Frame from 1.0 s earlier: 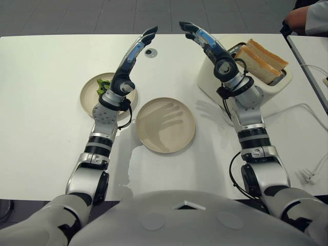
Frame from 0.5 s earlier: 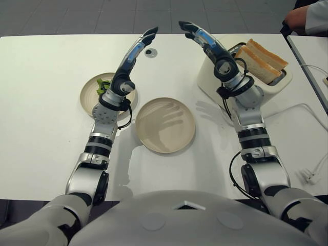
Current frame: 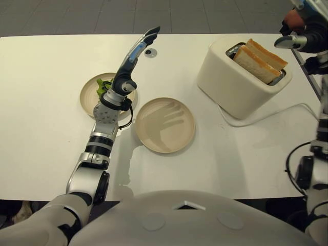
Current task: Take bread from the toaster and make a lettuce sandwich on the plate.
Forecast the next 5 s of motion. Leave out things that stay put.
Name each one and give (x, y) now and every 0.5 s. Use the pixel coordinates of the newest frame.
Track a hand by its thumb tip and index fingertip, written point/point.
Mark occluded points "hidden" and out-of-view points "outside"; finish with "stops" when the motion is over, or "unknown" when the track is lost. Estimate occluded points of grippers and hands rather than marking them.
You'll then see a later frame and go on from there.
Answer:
slice of bread: (260, 63) (259, 64) (243, 50) (227, 36) (178, 111) (167, 126) stops
green lettuce leaf: (111, 94) (111, 94) (111, 94) (111, 94) (116, 91) (136, 103) (154, 115) (161, 119) (165, 111) (171, 104) (171, 117)
left robot hand: (134, 86)/(160, 27) (134, 87)/(160, 29) (123, 93)/(131, 54) (111, 100)/(102, 79) (110, 95)/(111, 82) (130, 105)/(134, 94) (150, 122)/(162, 99) (155, 123)/(165, 106) (156, 112)/(162, 103) (159, 106)/(166, 95) (157, 127)/(173, 105)
right robot hand: (275, 44)/(287, 0) (261, 58)/(266, 49) (250, 42)/(255, 30) (238, 26)/(244, 12) (180, 100)/(179, 90) (186, 79)/(171, 60) (197, 62)/(176, 36) (199, 59)/(176, 32) (198, 60)/(175, 33) (198, 61)/(175, 33) (202, 59)/(177, 29)

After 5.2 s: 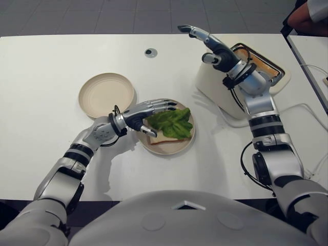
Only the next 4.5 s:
slice of bread: (166, 126) (166, 126) (166, 126) (166, 126) (166, 126) (167, 126) (167, 119) (167, 117) (167, 101) (167, 80)
slice of bread: (251, 70) (251, 70) (227, 83) (204, 96) (169, 115) (166, 118) (165, 110) (163, 108) (165, 92) (166, 72)
green lettuce leaf: (170, 122) (170, 122) (170, 122) (170, 122) (170, 122) (172, 121) (171, 113) (170, 109) (171, 95) (172, 77)
round beige plate: (165, 127) (165, 127) (165, 127) (165, 127) (165, 127) (167, 126) (167, 120) (167, 117) (167, 101) (168, 79)
round beige plate: (107, 95) (107, 95) (107, 95) (107, 95) (107, 95) (107, 95) (107, 95) (107, 95) (103, 93) (99, 90)
left robot hand: (156, 135)/(176, 109) (145, 132)/(172, 99) (127, 123)/(158, 81) (108, 114)/(145, 64) (99, 123)/(153, 77) (139, 147)/(176, 126) (153, 138)/(177, 116) (144, 157)/(155, 146) (142, 136)/(148, 128) (149, 86)/(156, 70)
right robot hand: (203, 58)/(178, 28) (264, 72)/(262, 48) (236, 79)/(234, 61) (208, 86)/(206, 74) (168, 101)/(165, 94) (163, 105)/(161, 98) (175, 86)/(162, 63) (202, 122)/(191, 110) (202, 115)/(198, 112) (183, 63)/(182, 54)

